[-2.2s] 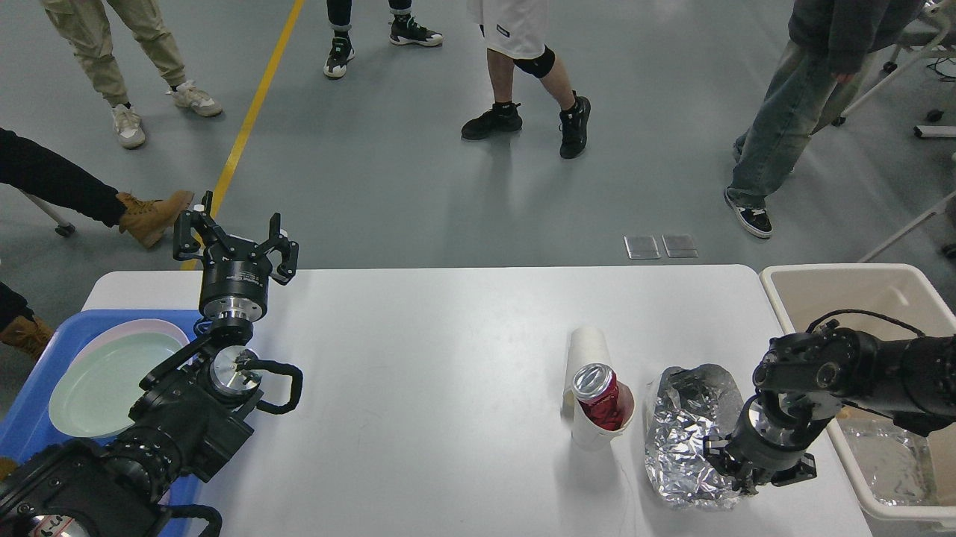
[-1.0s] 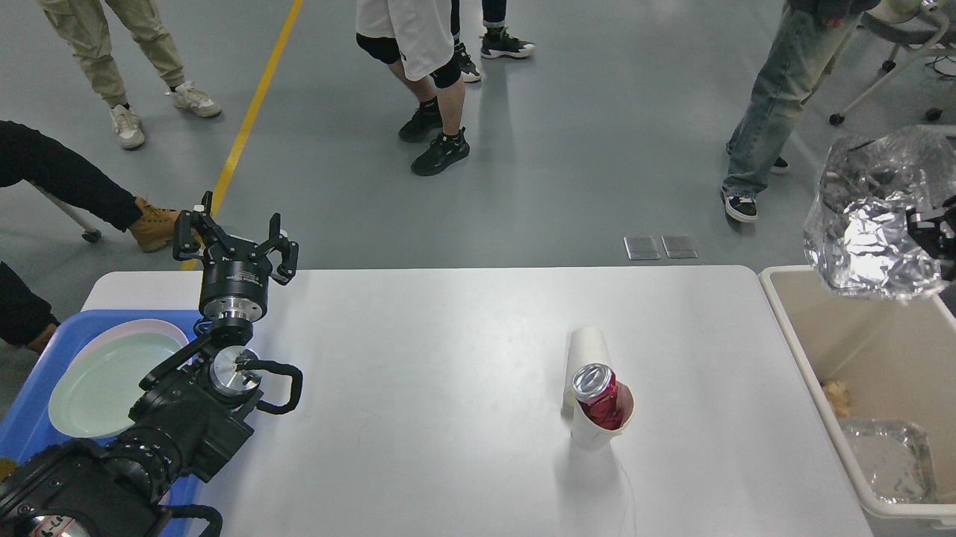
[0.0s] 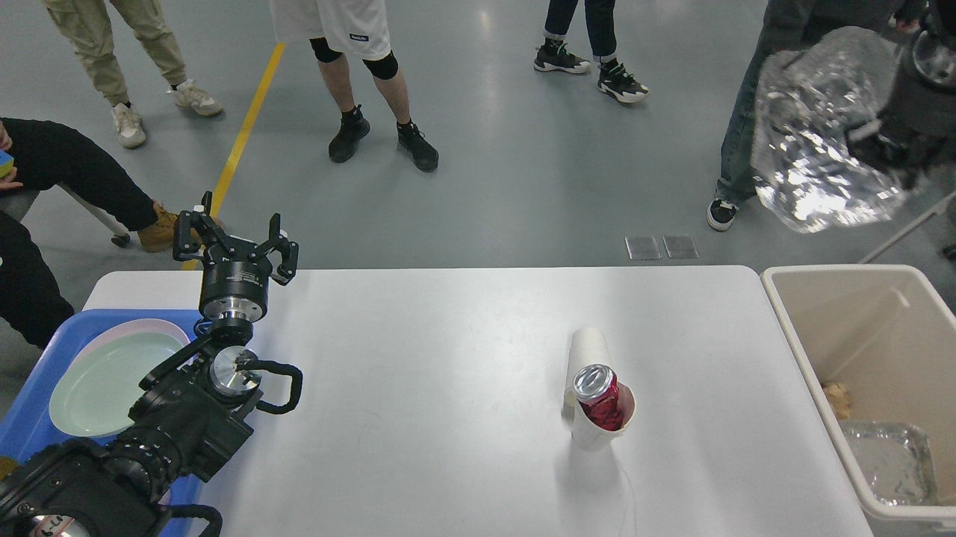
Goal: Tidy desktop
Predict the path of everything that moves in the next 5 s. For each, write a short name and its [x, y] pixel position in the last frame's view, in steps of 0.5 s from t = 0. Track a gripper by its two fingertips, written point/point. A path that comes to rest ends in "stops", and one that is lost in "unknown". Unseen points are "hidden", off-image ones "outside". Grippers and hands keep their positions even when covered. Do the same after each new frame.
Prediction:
crumpled aluminum foil: [836, 130] [935, 319] [893, 382] [874, 416] [871, 436] stops
robot's right gripper: [913, 183]/[913, 183] outside outside [910, 441]/outside [929, 395]/outside outside [955, 267]/outside [927, 288]/outside [880, 341]/outside [828, 336]/[912, 391] [785, 287]/[882, 326]

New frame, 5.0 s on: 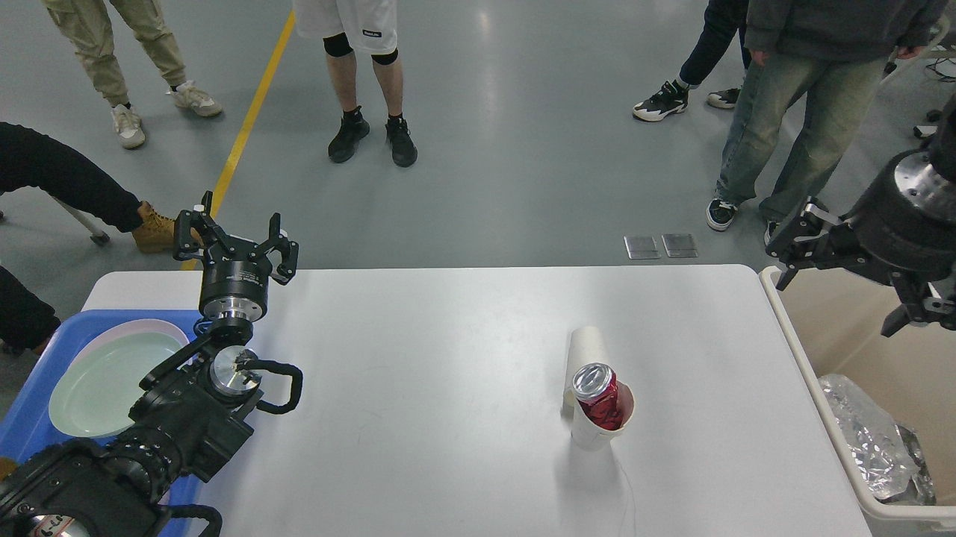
robot's right gripper: [785, 287]/[882, 326] [782, 269]/[875, 308] [739, 344]/[823, 388] [718, 390]/[791, 442] [686, 399]/[751, 451] [643, 405]/[704, 458] [622, 417]/[681, 468] [616, 420]/[674, 468] [616, 425]/[674, 472] [613, 426]/[670, 470] [631, 471]/[631, 471]

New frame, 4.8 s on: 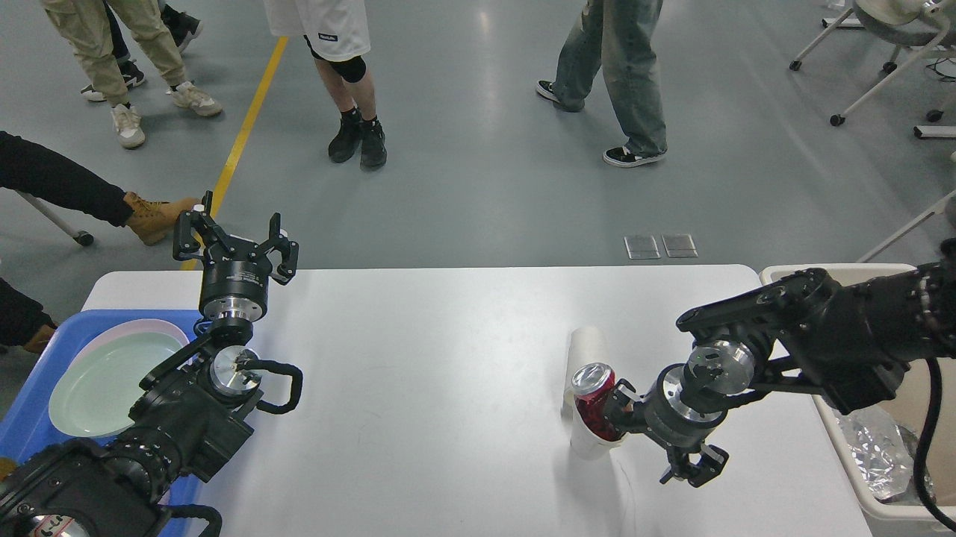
white paper cup: [599, 425] [604, 441] [695, 370] [819, 277] [902, 258] [929, 362] [907, 420] hidden hidden hidden [920, 447]
crushed red soda can: [597, 401] [597, 411] [683, 338] [801, 240] [878, 224] [910, 355] hidden hidden hidden [866, 418] [891, 432]
robot's right gripper: [636, 460]/[640, 463] [628, 466]/[628, 466] [678, 423]/[678, 423] [861, 285]/[861, 285] [947, 257]/[947, 257] outside [941, 438]/[941, 438] [944, 436]/outside [935, 438]/outside [926, 445]/outside [949, 443]/outside

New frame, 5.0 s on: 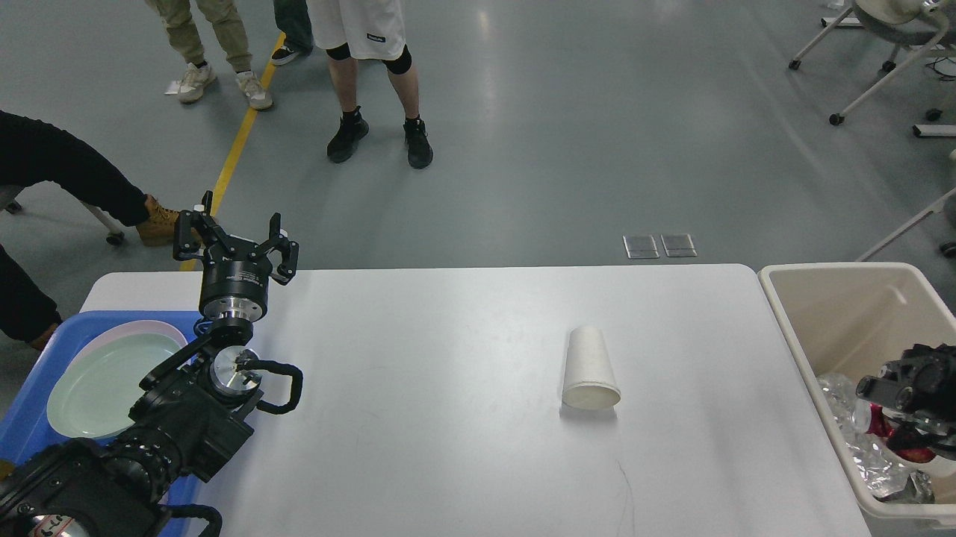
white paper cup: [920, 447] [904, 479] stops
crushed red soda can: [892, 433] [881, 475] stops
robot's right gripper: [947, 443]/outside [931, 427]/outside [875, 286]/outside [776, 159]/[881, 157] [756, 108]/[865, 108] [691, 296]/[785, 290] [624, 318]/[701, 317] [597, 353]/[664, 354] [555, 370]/[618, 371] [572, 374]/[632, 372] [571, 386]/[630, 383]

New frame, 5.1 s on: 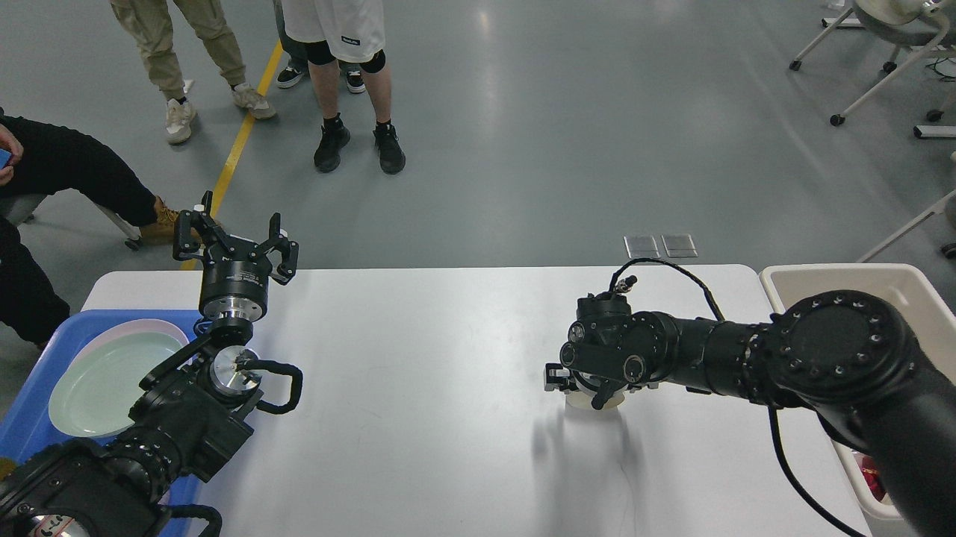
white paper cup: [593, 373] [593, 377] [593, 378] [601, 369] [675, 288] [779, 168] [904, 123] hidden hidden [934, 376] [928, 379]
robot's right gripper: [572, 388]/[631, 386] [579, 396]/[615, 395] [596, 400]/[596, 400] [595, 407]/[595, 407] [677, 353]/[677, 353] [826, 225]/[826, 225] [851, 144]/[851, 144] outside outside [946, 414]/[946, 414] [894, 433]/[952, 441]

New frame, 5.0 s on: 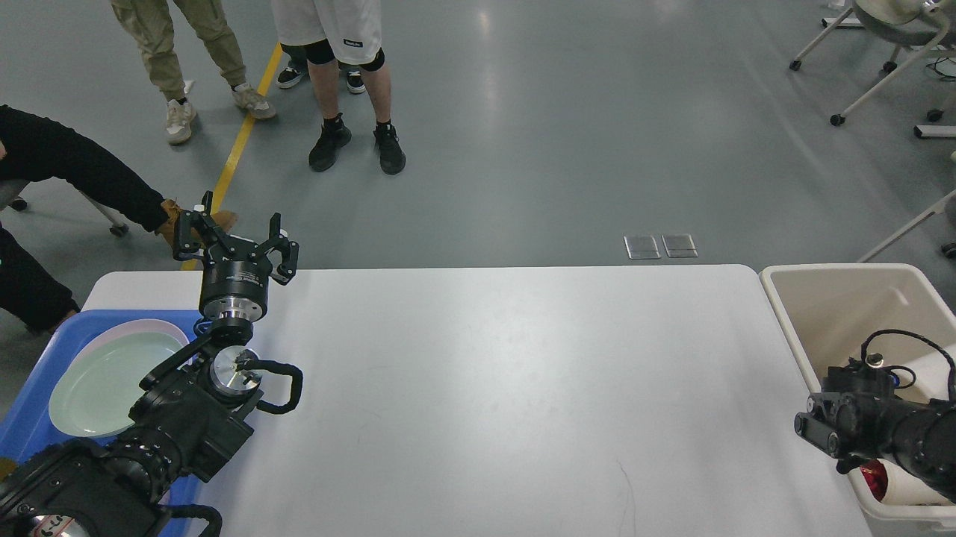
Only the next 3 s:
robot's right gripper: [890, 432]/outside [876, 427]/[952, 443] [837, 299]/[897, 336] [730, 246]/[743, 302] [675, 233]/[656, 285] [678, 200]/[647, 249] [694, 162]/[646, 201]

